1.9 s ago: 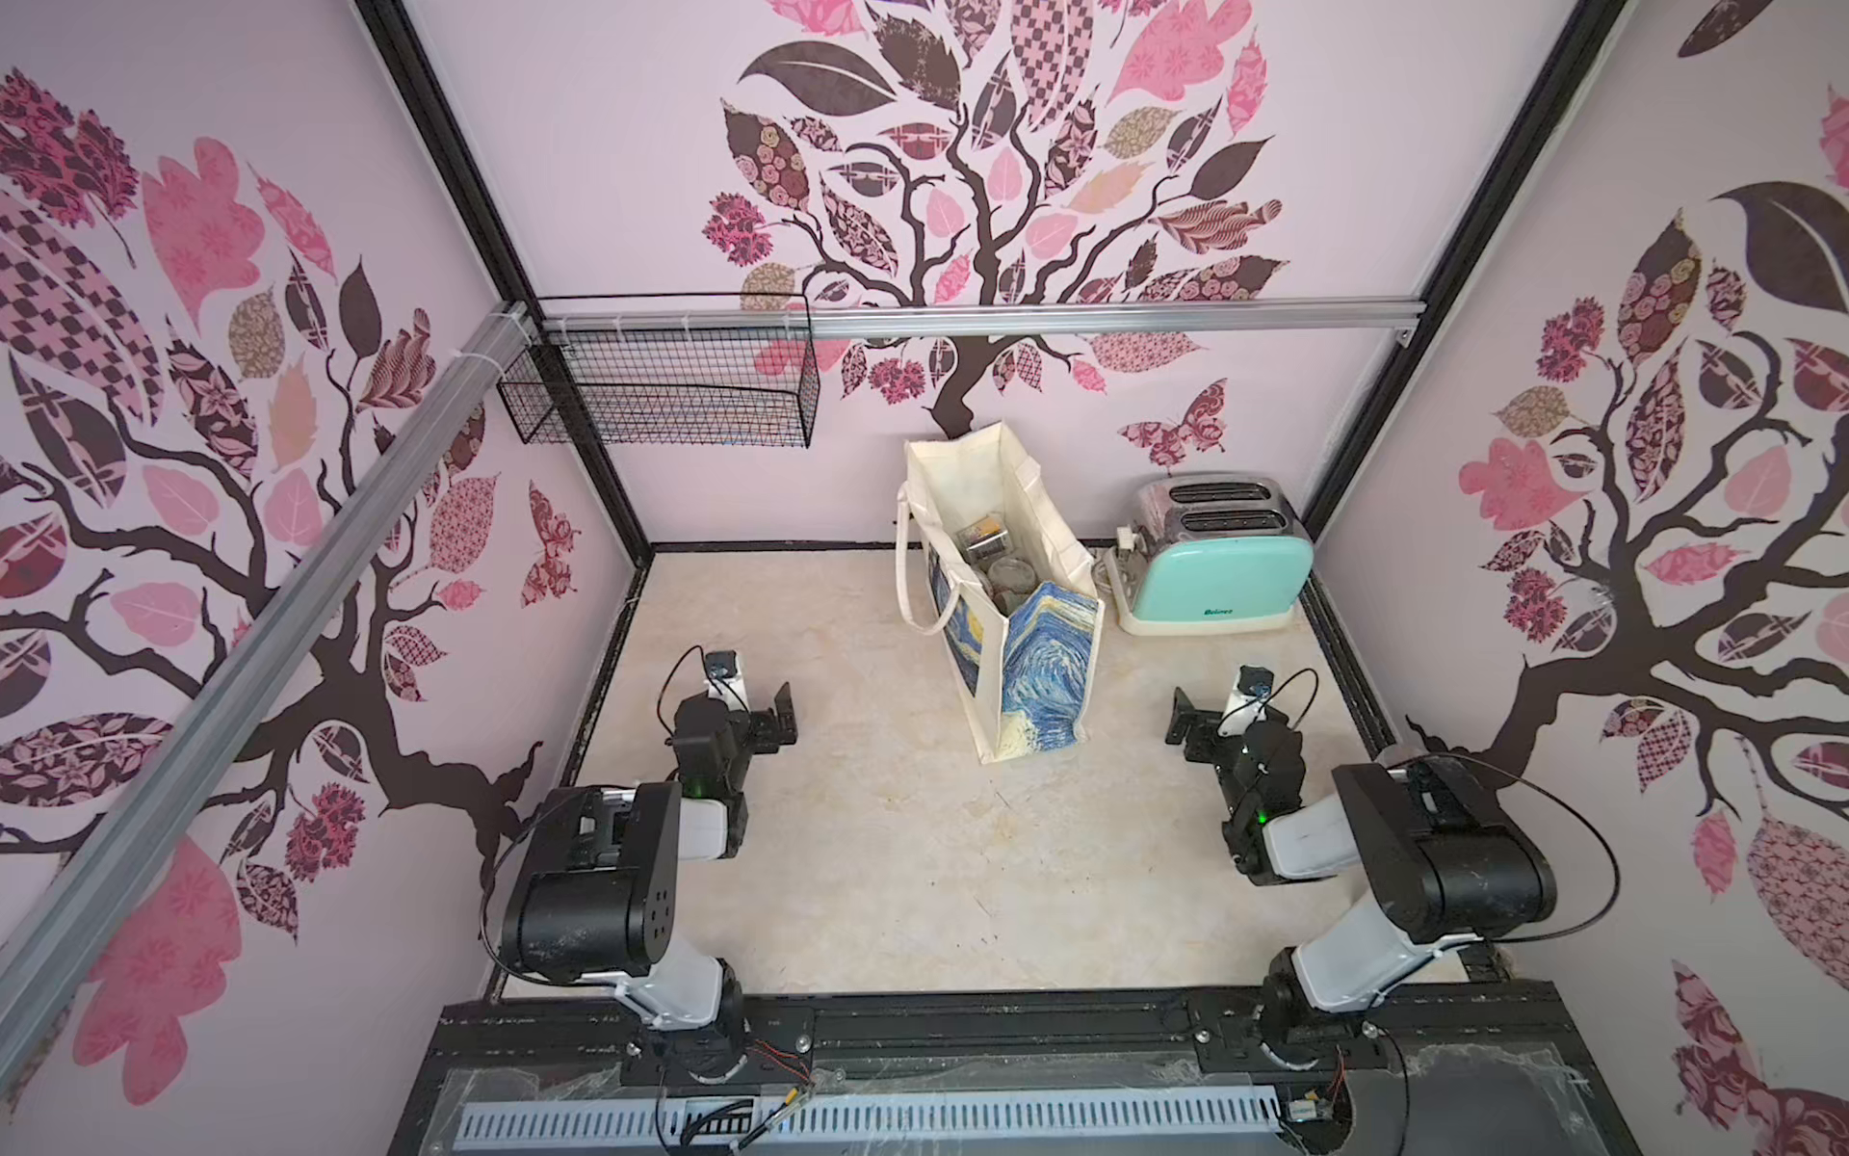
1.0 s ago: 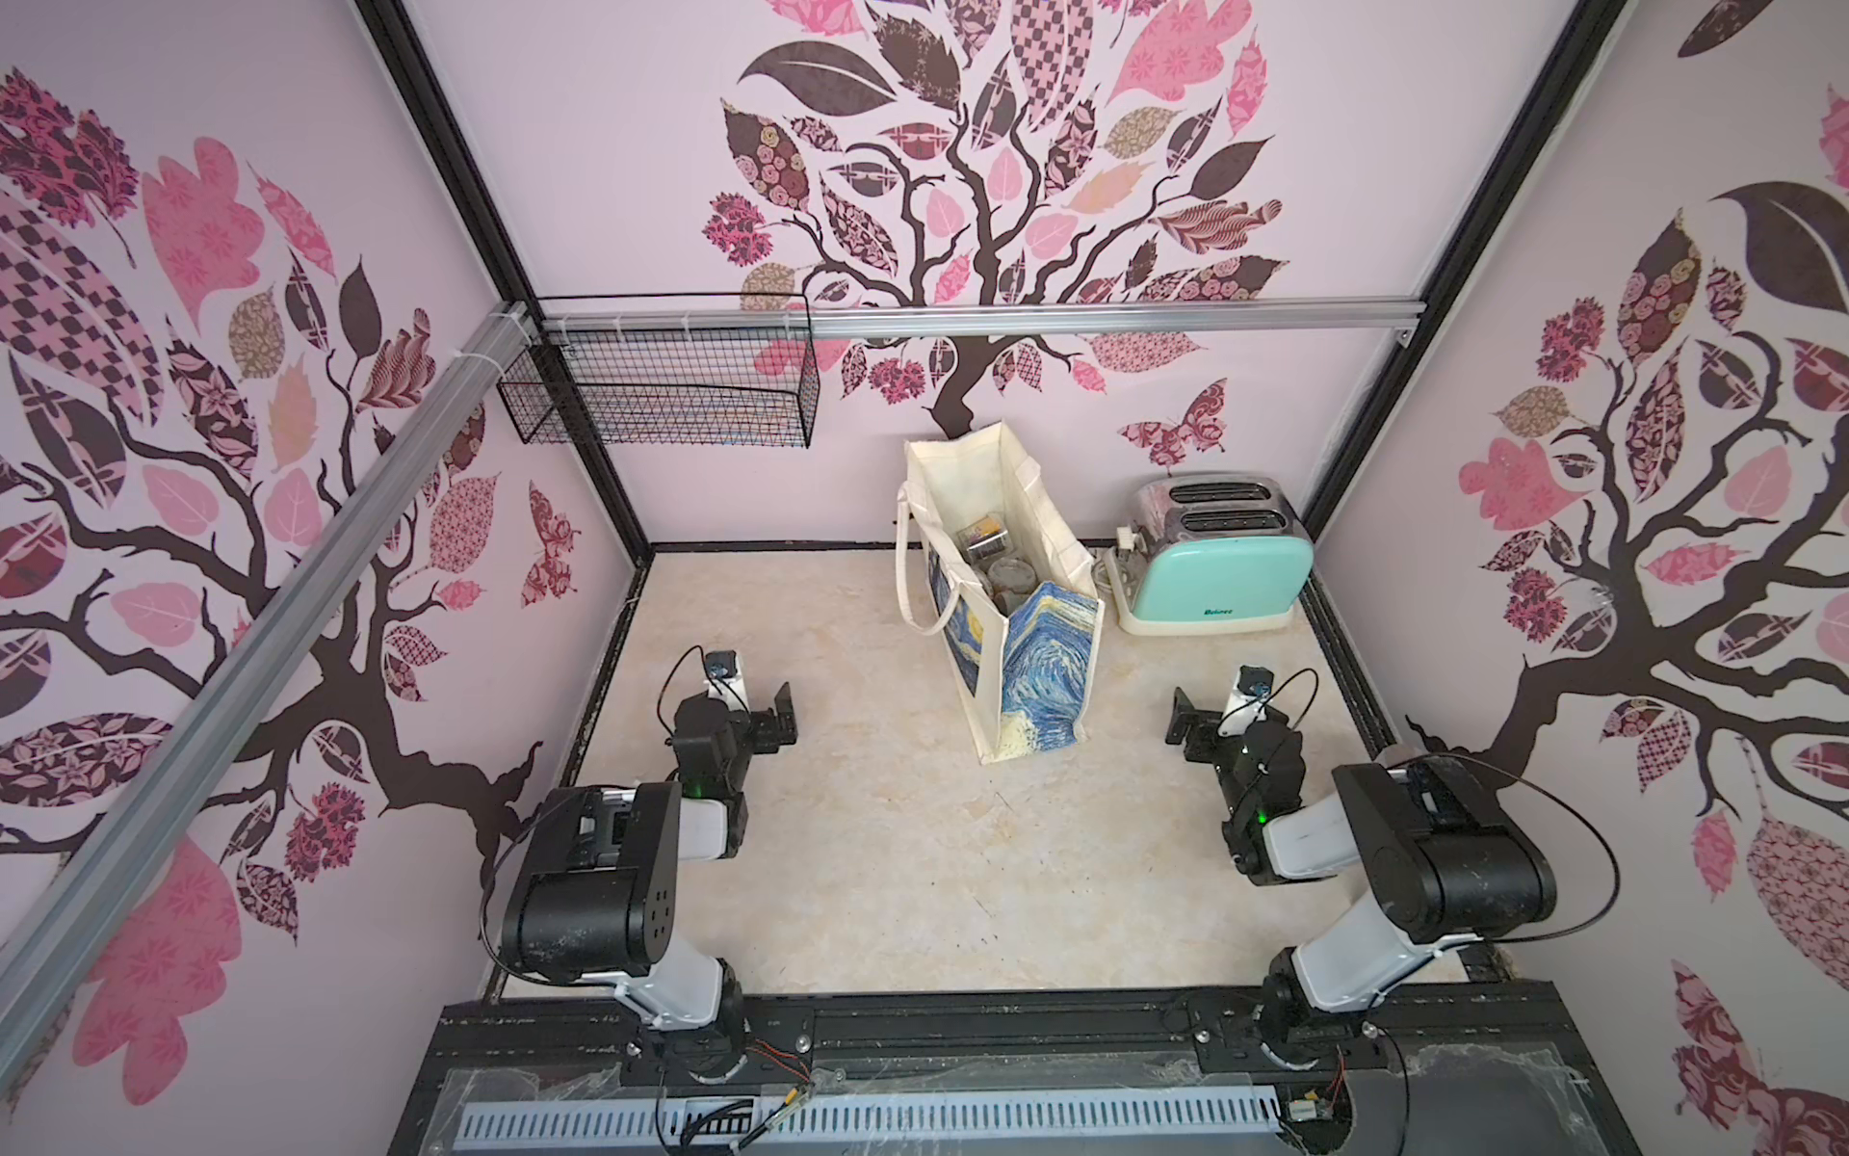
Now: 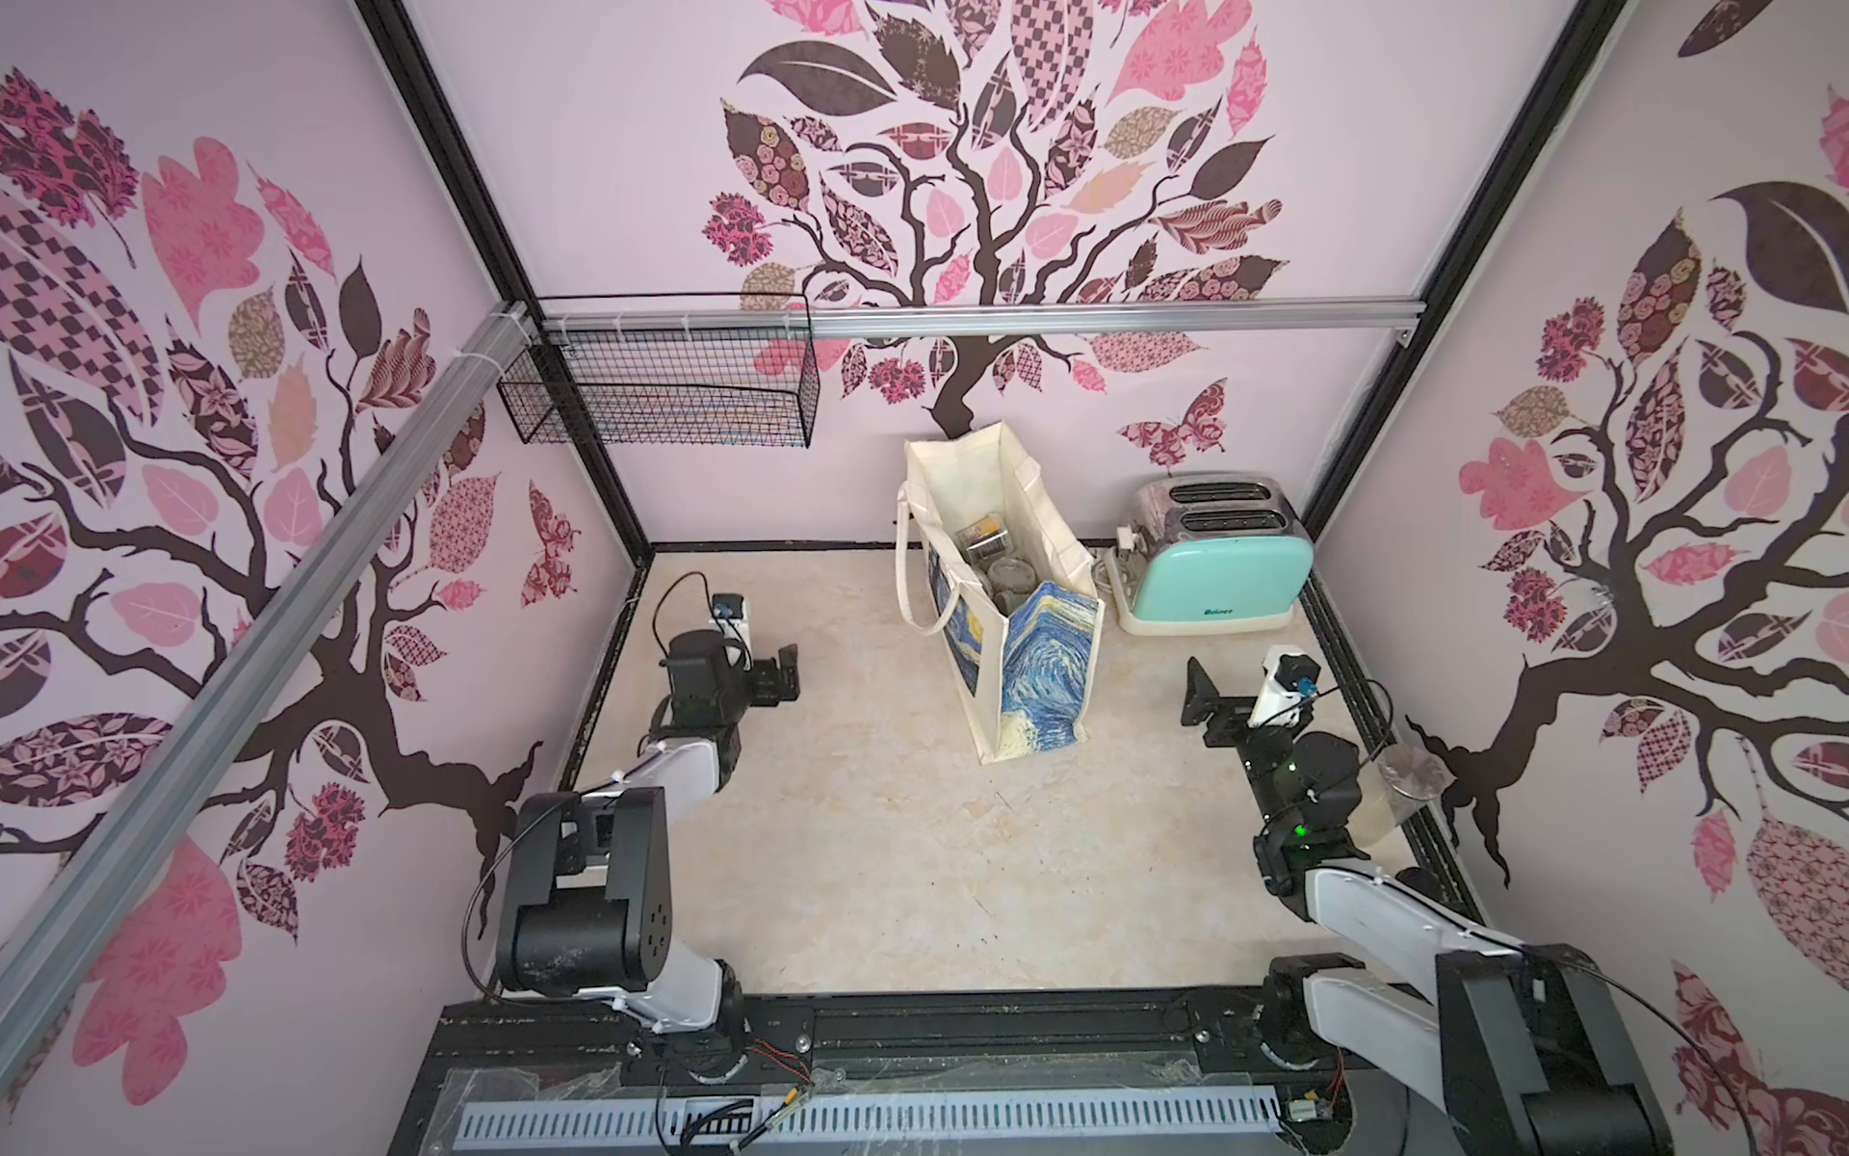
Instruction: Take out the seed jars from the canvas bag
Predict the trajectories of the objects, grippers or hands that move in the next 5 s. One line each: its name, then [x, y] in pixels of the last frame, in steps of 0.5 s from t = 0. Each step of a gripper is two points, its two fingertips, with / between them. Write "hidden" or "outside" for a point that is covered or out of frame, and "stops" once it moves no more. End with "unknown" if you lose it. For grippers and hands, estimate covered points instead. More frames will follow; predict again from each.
cream canvas bag with blue print: [1000, 592] [1000, 592] [1000, 592] [998, 595] [997, 598] [997, 625] [997, 636] [994, 639] [989, 641] [977, 653] [964, 656]
clear seed jar: [1011, 581] [1011, 581] [1011, 581] [1012, 583] [1014, 586] [991, 610] [982, 619] [979, 622] [975, 624] [960, 636] [949, 641]
robot's left gripper: [728, 649]/[795, 650] [763, 687]/[821, 706] [774, 682]/[823, 703] [766, 645]/[819, 660] [803, 599]/[847, 596] [812, 588]/[851, 572] [872, 611]/[917, 608] [885, 641]/[914, 640] [887, 640]/[891, 641] [890, 636]/[893, 638] [885, 610]/[888, 614]
robot's right gripper: [1192, 661]/[1264, 661] [1156, 647]/[1214, 653] [1088, 707]/[1136, 672] [1072, 663]/[1084, 651] [1074, 668]/[1075, 667] [974, 756]/[987, 734] [998, 780]/[1040, 706] [1032, 636]/[1097, 590] [1050, 522]/[1113, 495] [1054, 497]/[1101, 478] [1067, 533]/[1076, 529]

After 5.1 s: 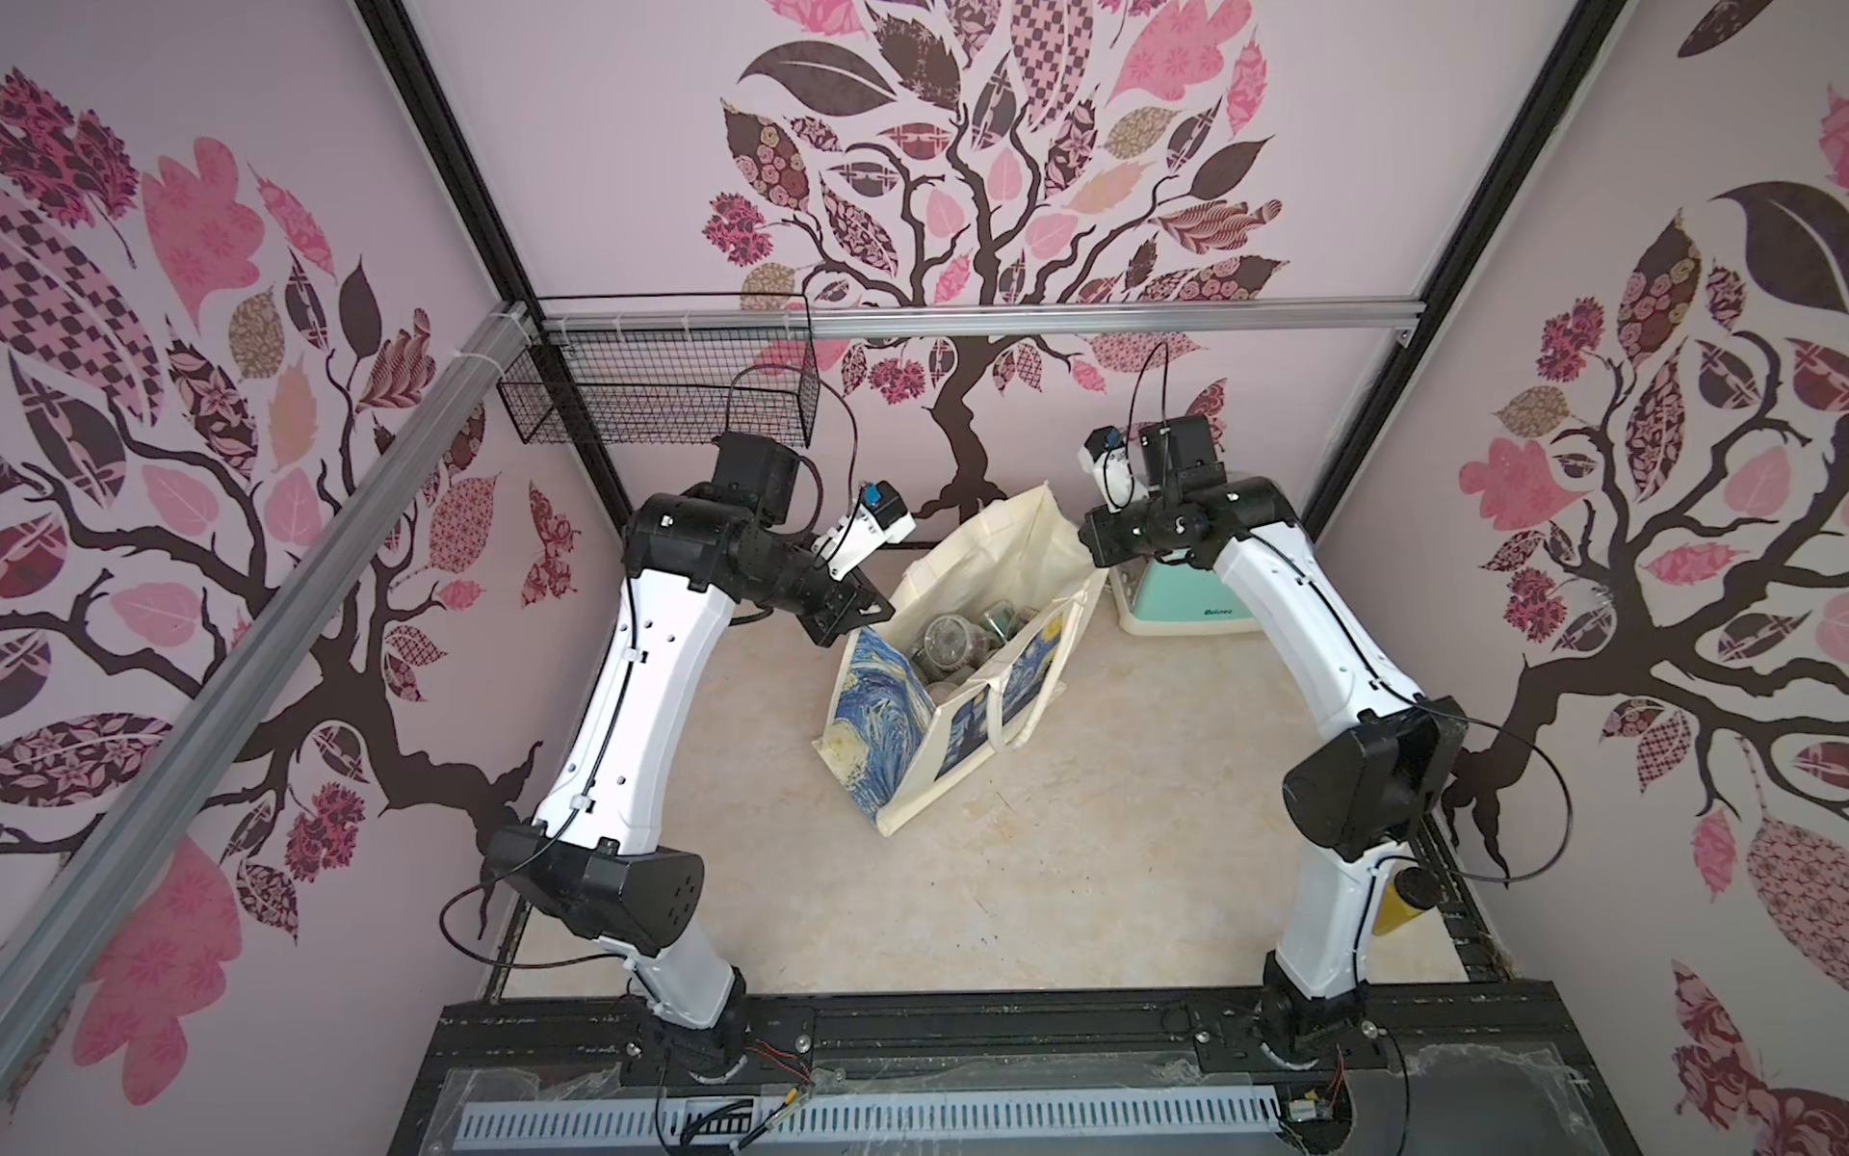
robot's left gripper: [883, 607]/[886, 611] [871, 584]/[873, 587] [868, 595]/[871, 598] [867, 612]/[870, 615] [869, 631]/[872, 635] [876, 658]/[878, 662] [874, 647]/[877, 650] [873, 640]/[876, 643] [863, 622]/[866, 625] stops
robot's right gripper: [1076, 539]/[1082, 538] [1118, 601]/[1119, 600] [1105, 629]/[1135, 621] [1057, 589]/[1090, 575] [987, 680]/[1021, 664] [983, 671]/[1030, 658] [953, 656]/[1021, 638] [941, 652]/[1008, 639] [943, 667]/[1003, 647] [949, 676]/[1008, 655] [955, 660]/[1017, 646]

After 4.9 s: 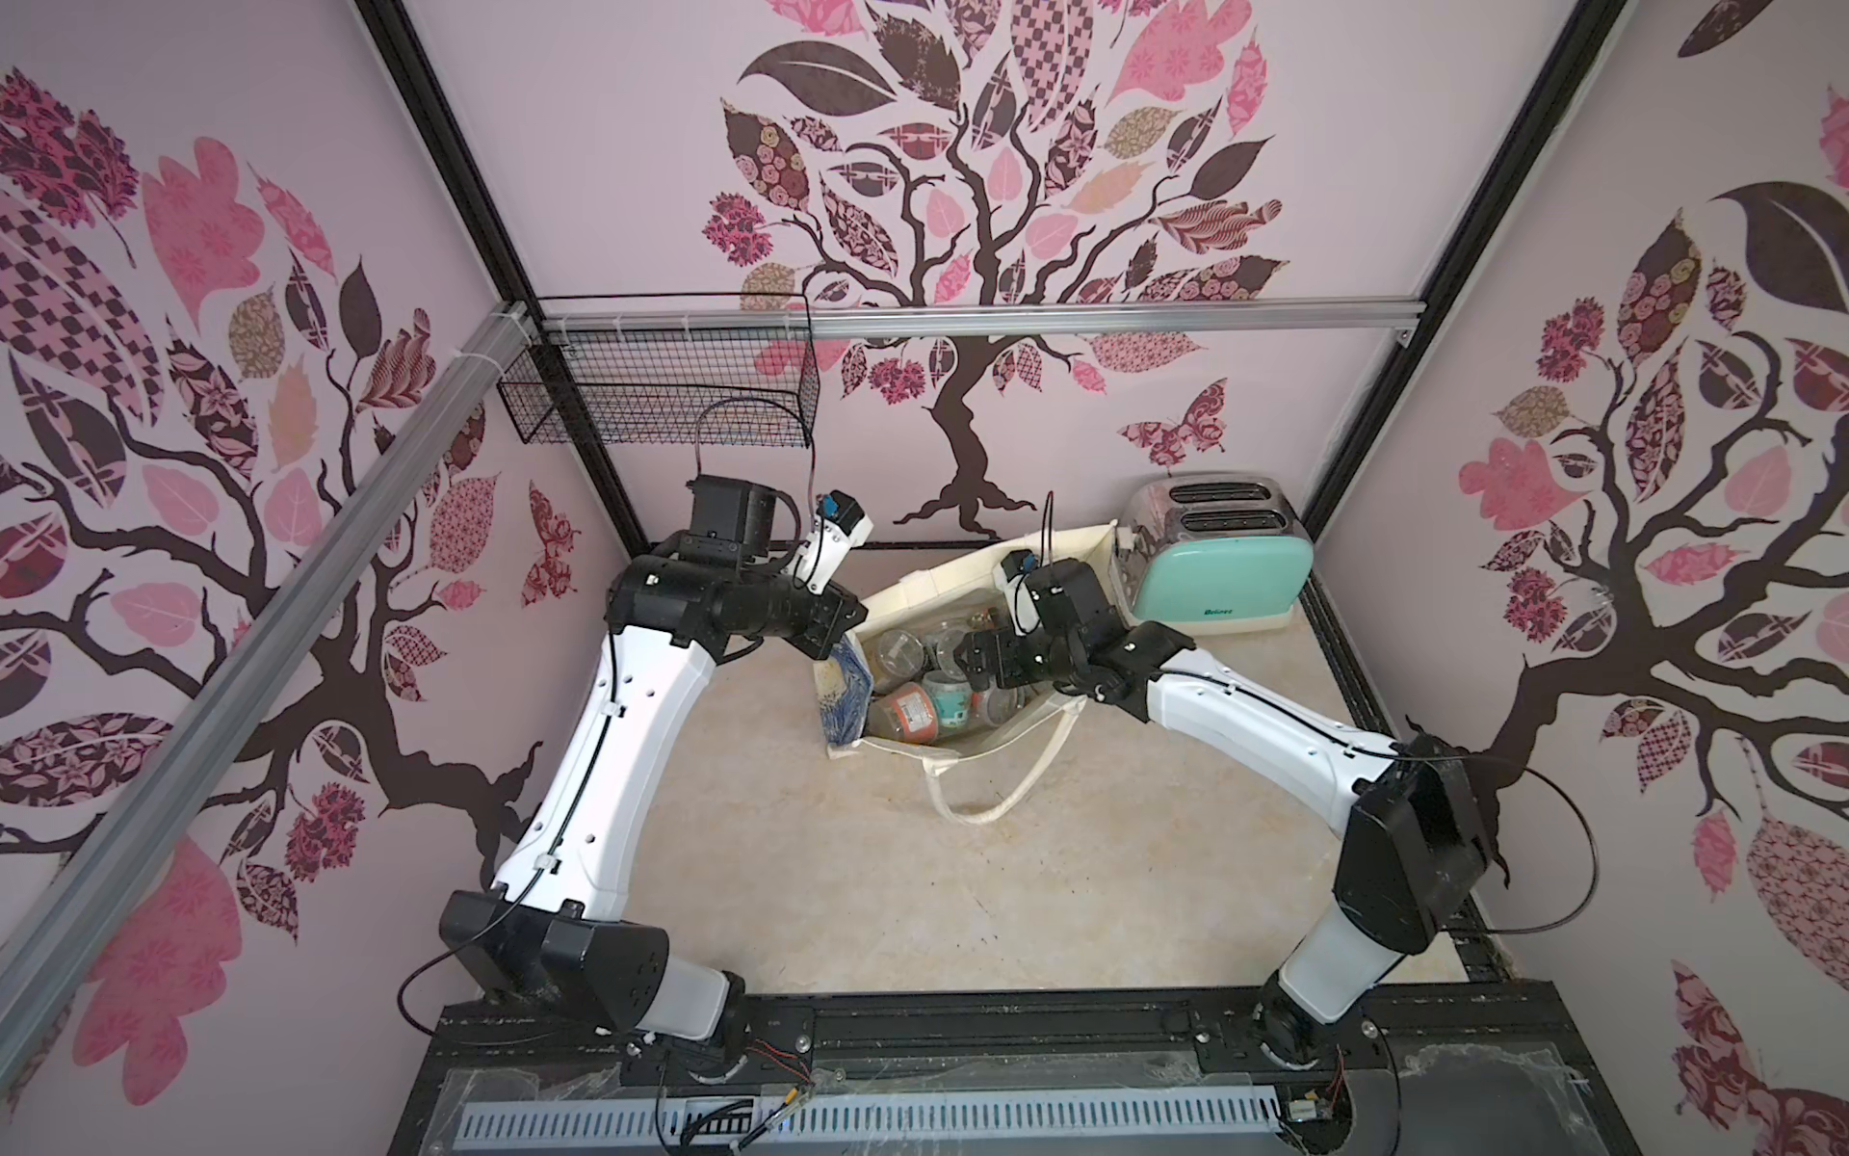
cream canvas bag with blue print: [968, 650] [965, 651] [965, 652] [962, 653] [954, 653] [951, 653] [952, 655] [952, 653] [946, 639] [942, 627] [940, 625]
clear seed jar: [959, 644] [959, 645] [959, 649] [966, 649] [968, 653] [964, 655] [965, 656] [976, 640] [1005, 617] [1068, 617] [1046, 742]
robot's left gripper: [858, 611]/[862, 613] [856, 608]/[860, 610] [846, 599]/[850, 601] [852, 598]/[856, 600] [857, 600]/[861, 602] [857, 601]/[860, 603] [857, 604]/[862, 606] [855, 604]/[860, 606] [839, 583]/[843, 585] [822, 566]/[826, 567] [813, 561]/[817, 562]
robot's right gripper: [955, 656]/[1017, 642] [952, 658]/[1011, 646] [958, 683]/[1012, 660] [957, 660]/[1014, 643] [943, 654]/[997, 643] [934, 656]/[977, 643] [940, 662]/[974, 650] [950, 647]/[985, 635] [981, 620]/[1016, 607] [1094, 598]/[1122, 609] [1071, 749]/[1097, 768]

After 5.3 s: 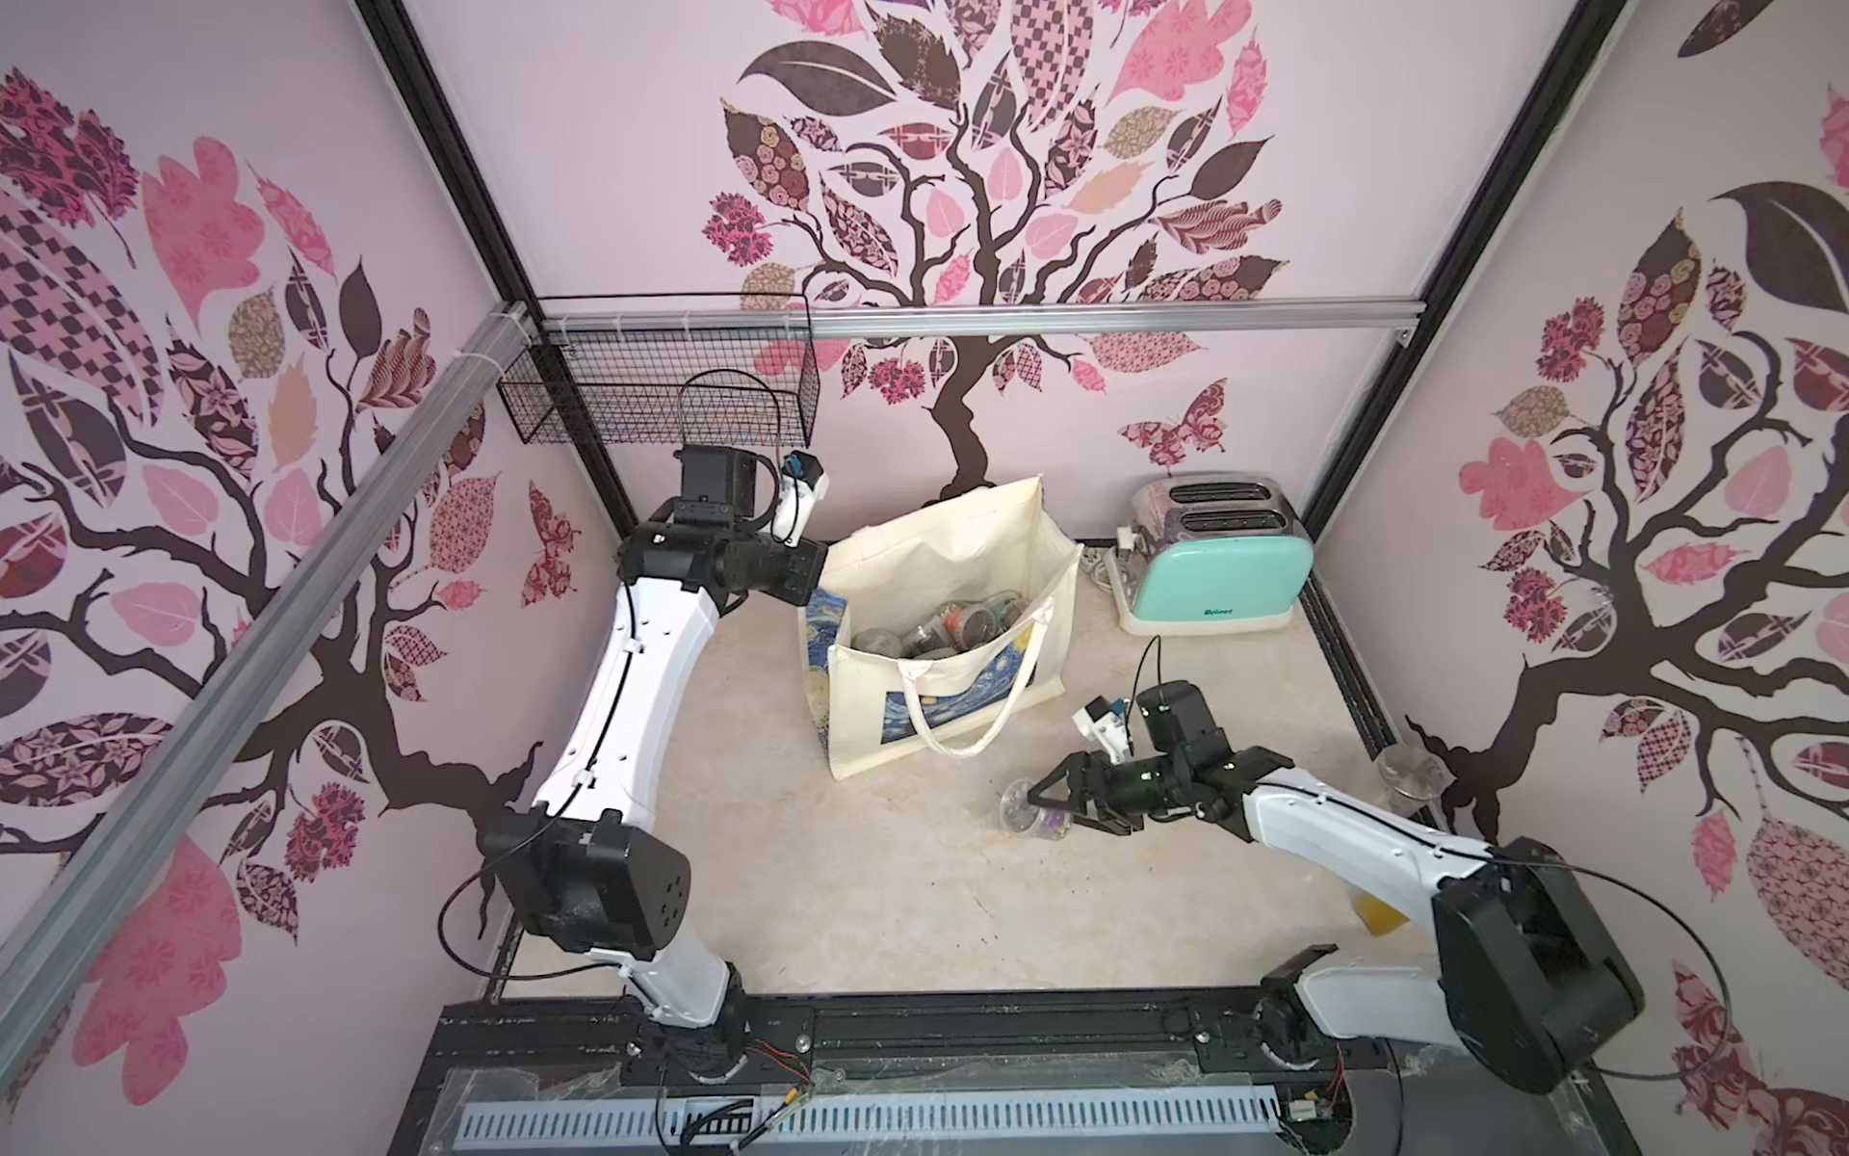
clear seed jar: [878, 644] [878, 644] [878, 644] hidden hidden hidden hidden hidden hidden [922, 641] [926, 637]
robot's left gripper: [812, 560]/[816, 562] [812, 561]/[816, 562] [812, 561]/[816, 562] [813, 560]/[817, 562] [823, 566]/[827, 568] [807, 542]/[850, 569] [821, 504]/[874, 543] [851, 537]/[872, 555] [867, 544]/[869, 547] stops
robot's right gripper: [1030, 798]/[1057, 814] [1012, 829]/[1040, 844] [1013, 830]/[1044, 843] [1026, 827]/[1063, 842] [1043, 790]/[1090, 794] [1048, 639]/[1099, 630] [1052, 611]/[1110, 601] [1050, 615]/[1106, 605] [1019, 598]/[1068, 585] [958, 615]/[1005, 602] [988, 719]/[1036, 704]

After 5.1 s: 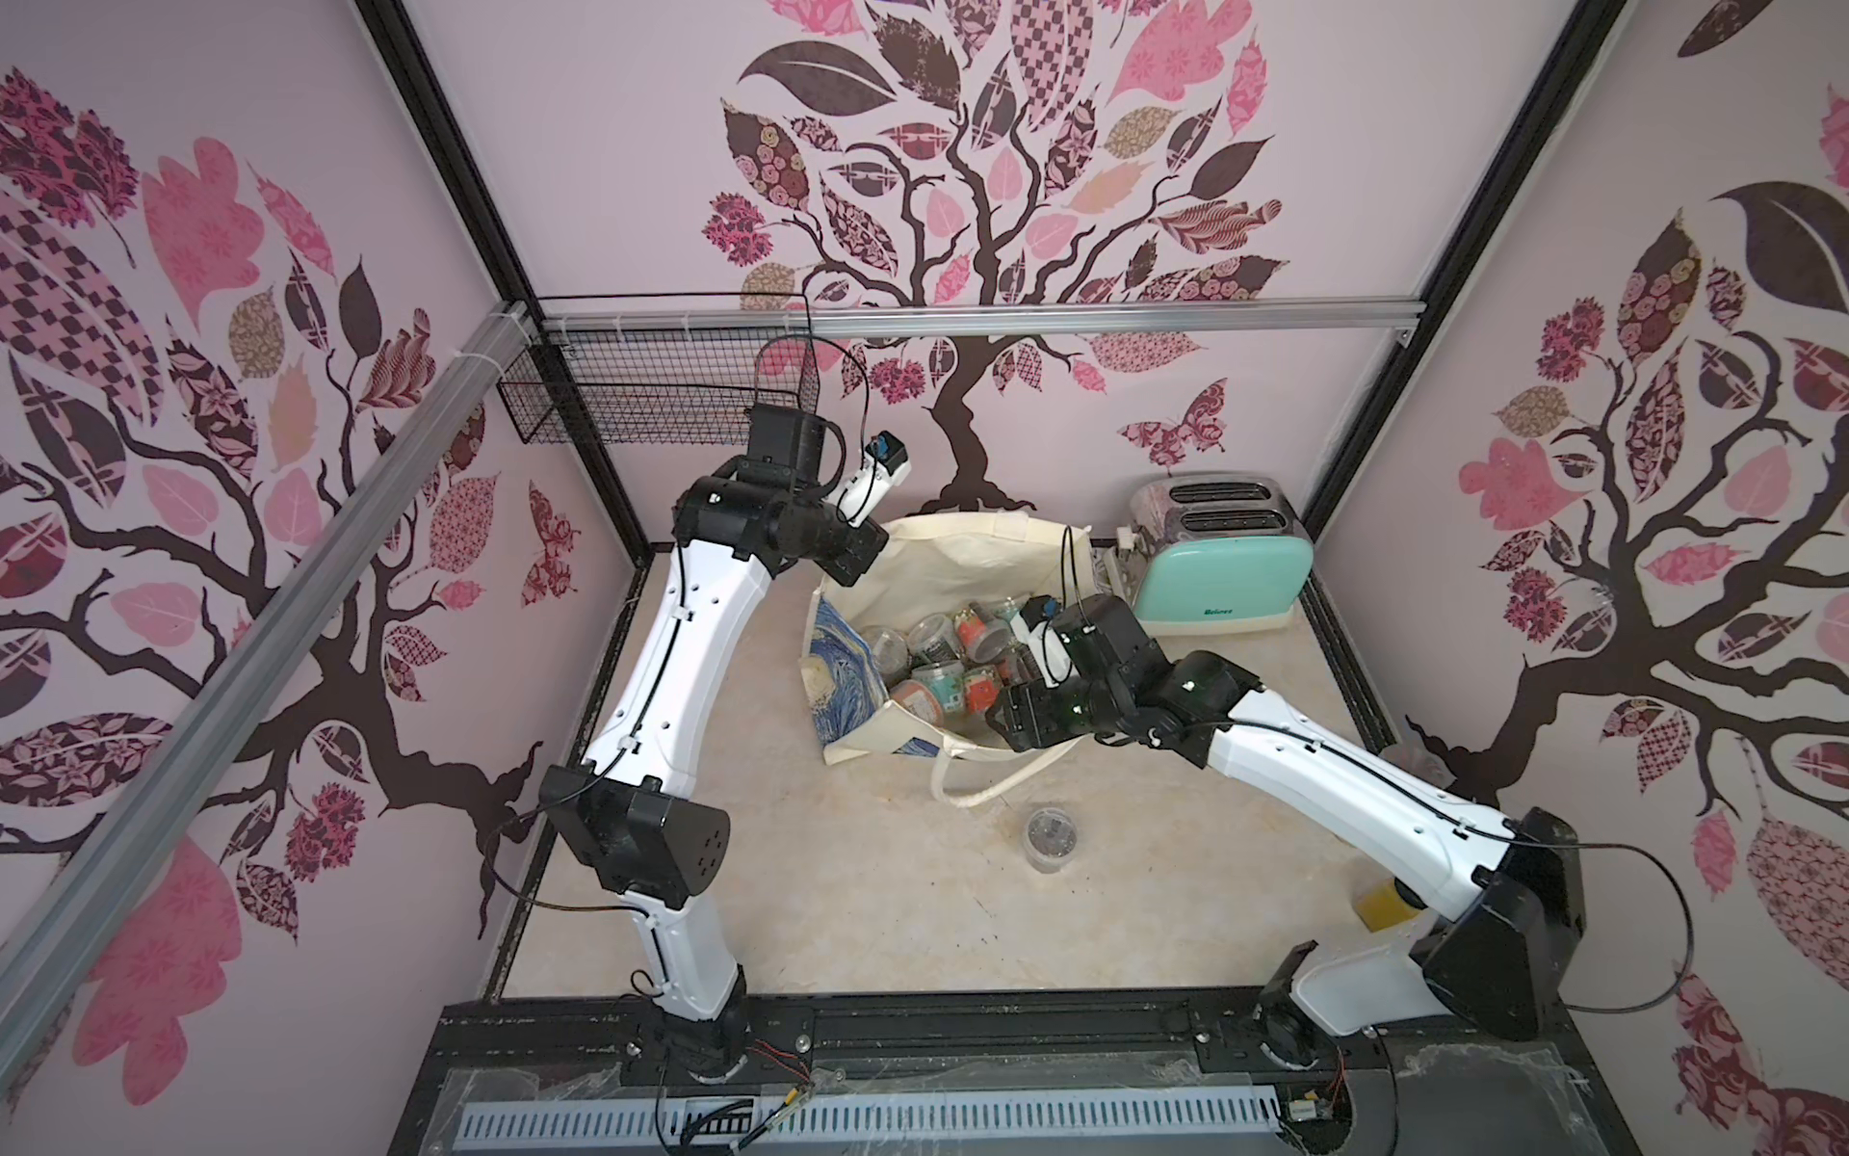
cream canvas bag with blue print: [951, 642] [953, 659] [959, 676] [957, 701] stops
clear seed jar: [927, 636] [930, 644] [930, 653] [932, 663] [933, 668] [931, 675] stops
robot's left gripper: [870, 536]/[874, 539] [878, 564]/[881, 567] [879, 597]/[882, 601] [881, 636]/[883, 640] [882, 641]/[884, 644] [882, 632]/[884, 636] stops
robot's right gripper: [988, 719]/[1036, 704] [954, 672]/[1004, 652] [964, 764]/[1012, 729] [959, 713]/[1020, 679] [936, 731]/[994, 705] [914, 726]/[973, 702] stops

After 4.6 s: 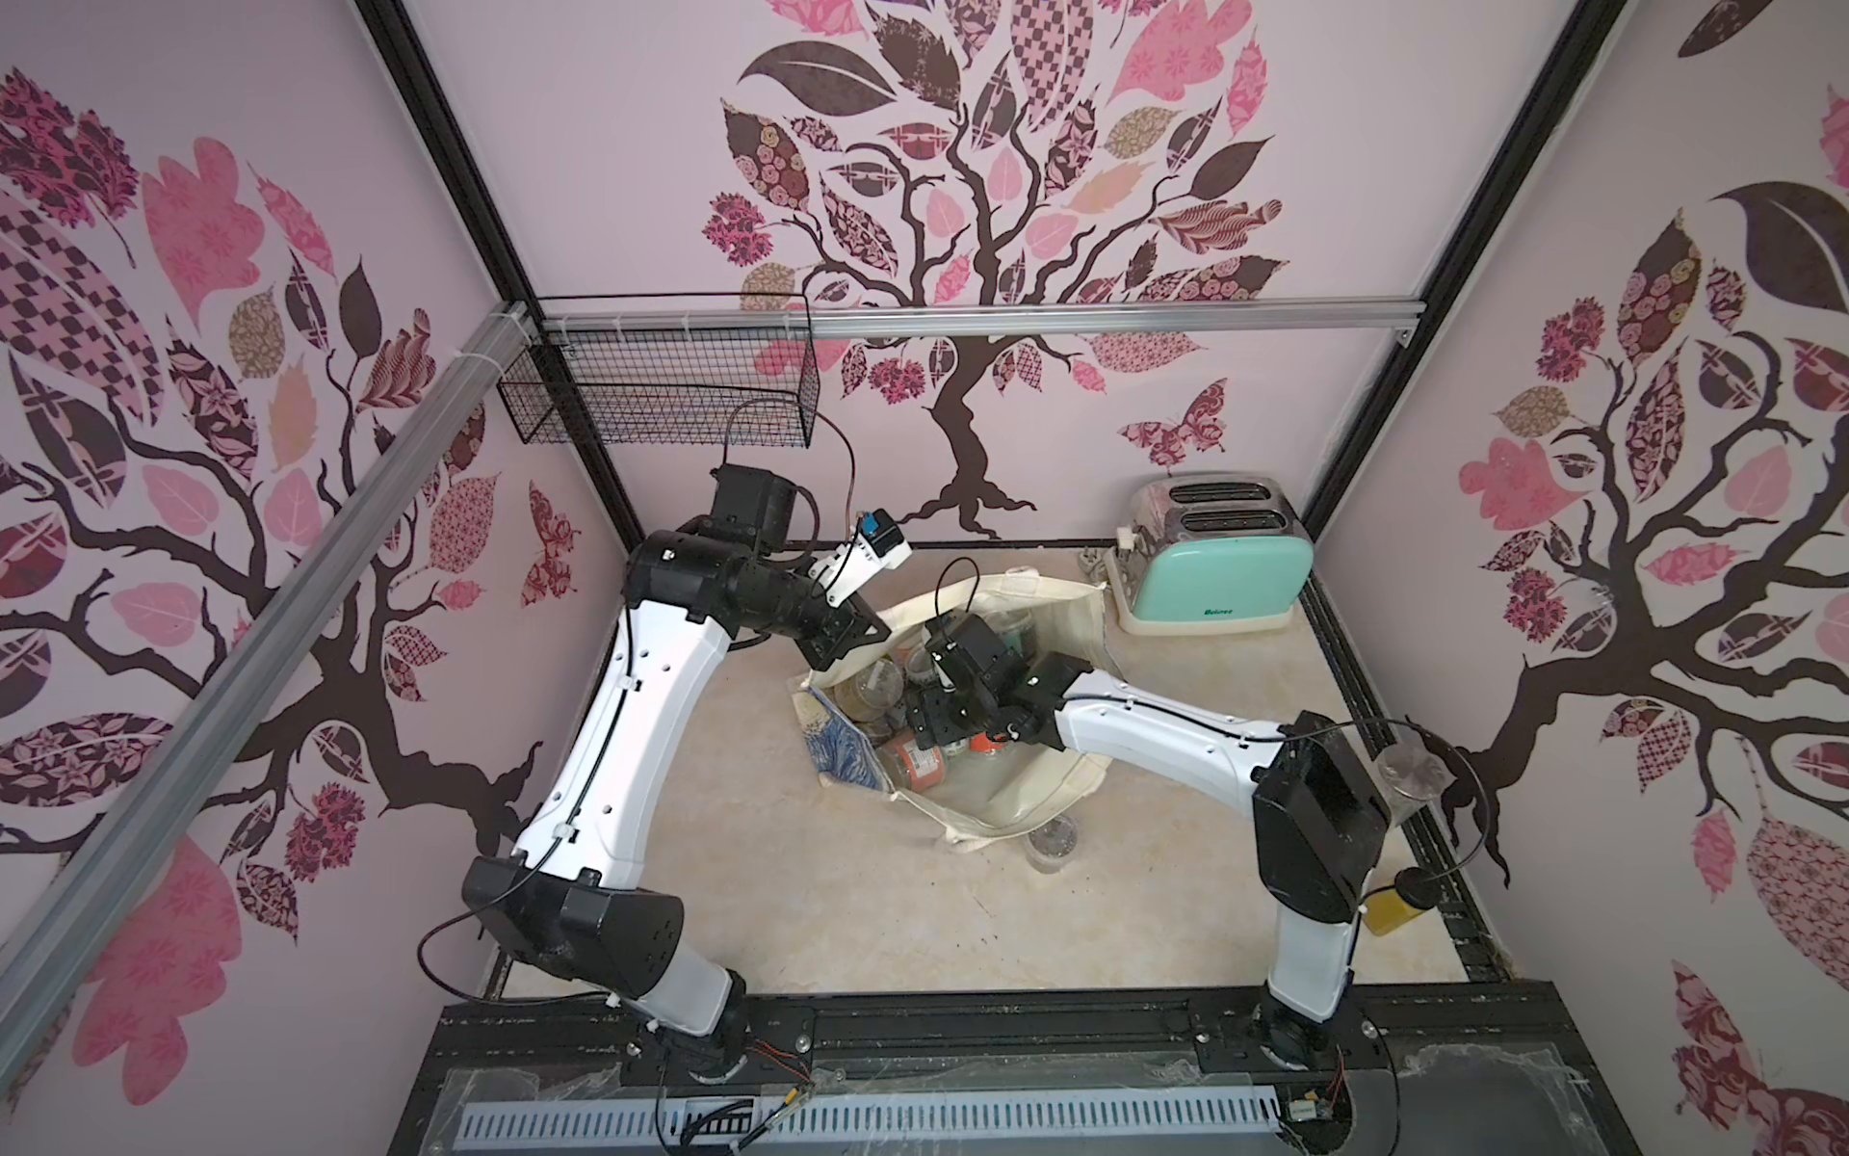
cream canvas bag with blue print: [953, 708] [952, 706] [948, 698] [929, 684] [908, 668] [894, 660] [896, 661] [907, 664] [918, 669] stops
clear seed jar: [924, 688] [927, 685] [925, 688] [962, 661] [1052, 598] [1114, 634] [1112, 703] [1100, 734] [1098, 734] [1098, 734] hidden
robot's left gripper: [879, 627]/[882, 631] [872, 624]/[875, 628] [858, 618]/[862, 621] [844, 611]/[848, 614] [825, 596]/[829, 599] [809, 595]/[813, 598] [810, 596]/[814, 599] [824, 607]/[828, 609] [836, 616]/[840, 619] [859, 620]/[863, 623] [863, 595]/[866, 598]
robot's right gripper: [909, 719]/[963, 700] [914, 717]/[962, 700] [912, 711]/[958, 694] [925, 668]/[972, 653] [1016, 573]/[1069, 563] [1107, 604]/[1162, 603] [1084, 696]/[1133, 690] [1073, 718]/[1130, 709] [1078, 667]/[1142, 654] [1032, 645]/[1083, 602] [976, 754]/[1014, 704]

